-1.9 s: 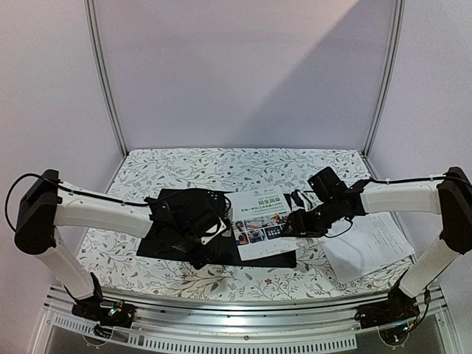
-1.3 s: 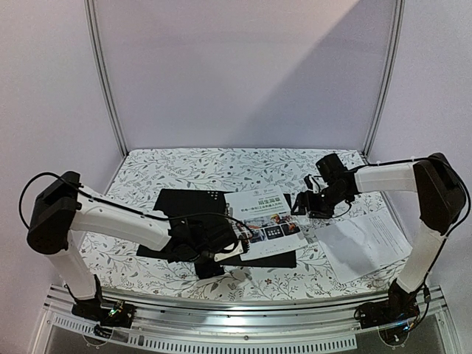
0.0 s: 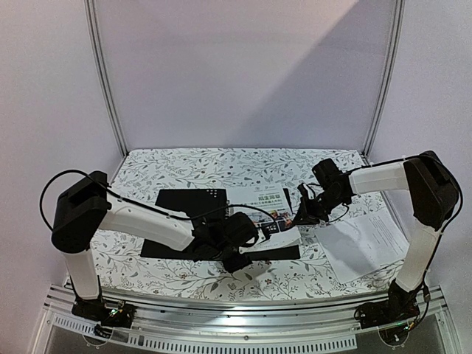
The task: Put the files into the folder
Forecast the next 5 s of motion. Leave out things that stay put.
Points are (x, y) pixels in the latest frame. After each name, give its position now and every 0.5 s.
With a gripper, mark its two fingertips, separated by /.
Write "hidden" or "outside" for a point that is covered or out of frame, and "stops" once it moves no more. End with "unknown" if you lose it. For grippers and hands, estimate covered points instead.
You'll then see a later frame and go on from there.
robot's left gripper: (237, 242)/(246, 262) (250, 221)/(263, 242) (202, 205)/(220, 209) (204, 223)/(222, 224) (207, 224)/(224, 223) stops
robot's right gripper: (293, 223)/(295, 223) (295, 226)/(296, 226) (297, 232)/(297, 232) (295, 232)/(303, 235) (291, 235)/(297, 238) (289, 234)/(294, 236) (290, 237)/(294, 239) (292, 240)/(292, 240) (294, 242)/(294, 242) stops

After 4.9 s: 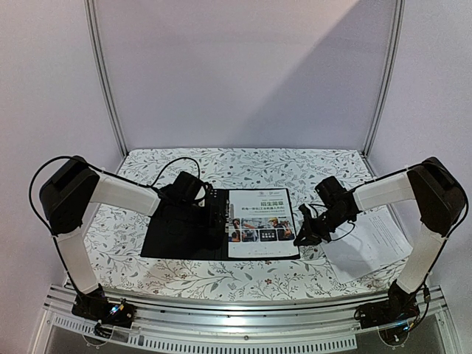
white sheet with sparse text: (364, 243) (364, 243) (364, 243) (364, 243) (364, 243) (361, 239) (357, 230) (356, 229) (356, 226) (353, 218) (349, 213)
robot's left gripper: (209, 224)/(226, 222) (205, 214)/(223, 214) (272, 173)/(293, 180) (292, 209)/(309, 219) (291, 209)/(308, 219) (290, 209)/(308, 220) (287, 210)/(305, 221) (287, 207)/(305, 218) (286, 208)/(304, 219) (286, 208)/(304, 219) (281, 208)/(299, 219)
robot's right gripper: (294, 244)/(295, 244) (297, 239)/(307, 242) (337, 229)/(362, 235) (368, 246)/(389, 266) (364, 260)/(380, 282) (360, 239)/(376, 254) (366, 211)/(381, 227) (360, 233)/(371, 255) (361, 229)/(368, 252) (369, 216)/(374, 235) (364, 228)/(366, 232)

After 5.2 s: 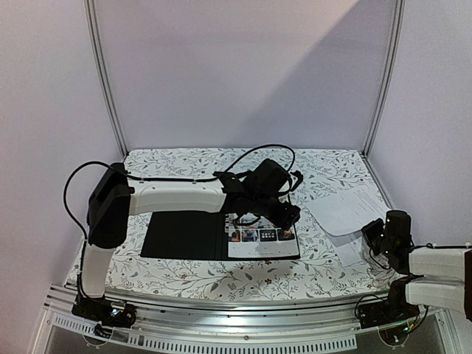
white sheet with sparse text: (347, 212) (346, 211) (346, 211) (345, 210) (343, 208) (340, 207) (339, 206) (337, 205) (336, 204) (335, 202) (337, 206)
white sheet with dense text: (361, 232) (361, 232) (361, 232) (361, 231) (359, 229) (356, 227) (354, 225) (353, 223) (351, 221) (350, 219) (352, 223)
robot's left gripper: (280, 207)/(298, 219) (259, 191)/(279, 203) (278, 196)/(296, 203) (277, 202)/(295, 209) (284, 194)/(303, 200) (287, 173)/(307, 175) (298, 189)/(315, 190) (311, 210)/(327, 210) (315, 213)/(330, 213) (313, 213)/(327, 214) (320, 199)/(335, 197)
robot's right gripper: (365, 226)/(365, 226) (350, 174)/(351, 176) (364, 195)/(373, 213) (366, 211)/(373, 232) (362, 208)/(367, 227) (358, 203)/(364, 222) (349, 210)/(355, 230) (347, 211)/(353, 230) (346, 208)/(351, 226) (343, 203)/(348, 222) (344, 213)/(351, 231)

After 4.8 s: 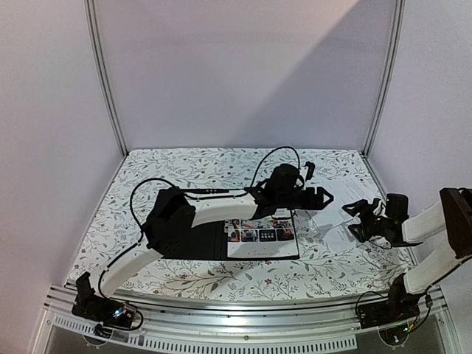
white sheet with sparse text: (336, 204) (340, 211) (340, 211) (340, 210) (340, 210) (340, 210) (339, 207) (328, 196) (276, 193) (259, 215) (266, 228)
white sheet with dense text: (350, 221) (355, 229) stops
robot's left gripper: (317, 200)/(333, 199) (327, 208)/(339, 205) (327, 211)/(339, 207) (326, 212)/(337, 207) (326, 212)/(336, 206) (326, 213)/(337, 207) (326, 213)/(337, 208) (306, 200)/(323, 199) (222, 157)/(241, 154) (206, 174)/(225, 172) (207, 175)/(226, 173)
robot's right gripper: (343, 207)/(349, 226) (345, 217)/(352, 235) (345, 217)/(352, 235) (345, 211)/(350, 230) (344, 211)/(347, 231) (348, 209)/(347, 228) (345, 220)/(344, 222) (346, 177)/(346, 177) (301, 156)/(301, 156) (279, 205)/(279, 205) (293, 235)/(293, 236)

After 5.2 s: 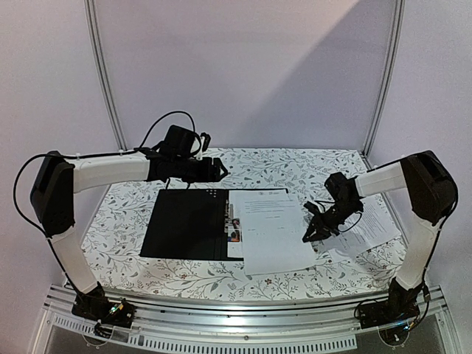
white sheet with sparse text: (276, 232) (270, 225) (264, 220) (261, 221) stops
white sheet with dense text: (354, 227) (354, 227) (354, 227) (354, 227) (354, 227) (354, 227) (354, 227) (354, 227) (354, 226) (351, 221) (348, 217)
robot's left gripper: (208, 175)/(227, 173) (208, 176)/(227, 174) (209, 180)/(228, 178) (209, 180)/(228, 178) (209, 181)/(228, 180) (210, 182)/(228, 180) (211, 181)/(230, 180) stops
robot's right gripper: (304, 240)/(304, 240) (301, 227)/(301, 227) (290, 223)/(290, 223) (287, 225)/(288, 225) (286, 225)/(295, 229) (308, 223)/(327, 228) (358, 230)/(374, 248) (371, 230)/(380, 251) (366, 227)/(371, 248) (370, 222)/(372, 236) (376, 215)/(377, 220)

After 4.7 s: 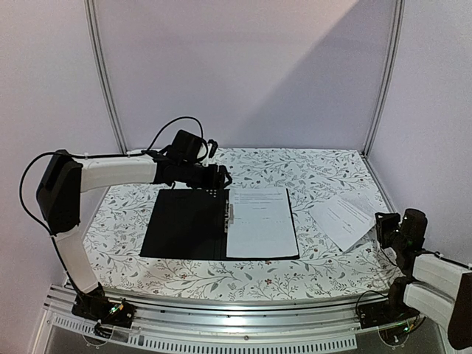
white sheet with dense text: (349, 218) (348, 216) (343, 200) (329, 195) (312, 195) (315, 193) (316, 194) (314, 197) (309, 173) (286, 206) (282, 210)
robot's left gripper: (213, 182)/(232, 182) (216, 183)/(234, 183) (215, 183)/(234, 183) (212, 181)/(232, 182) (209, 179)/(229, 180) (238, 196)/(256, 196) (264, 195)/(281, 195) (262, 196)/(280, 195) (240, 181)/(258, 181) (187, 155)/(206, 152) (191, 163)/(209, 161)
robot's right gripper: (377, 213)/(378, 221) (376, 218)/(376, 219) (371, 179)/(371, 179) (333, 144)/(333, 144) (316, 164)/(316, 164) (311, 144)/(320, 149) (297, 176)/(312, 170) (297, 186)/(301, 183) (299, 159)/(299, 159) (295, 199)/(295, 199) (296, 205)/(296, 205)

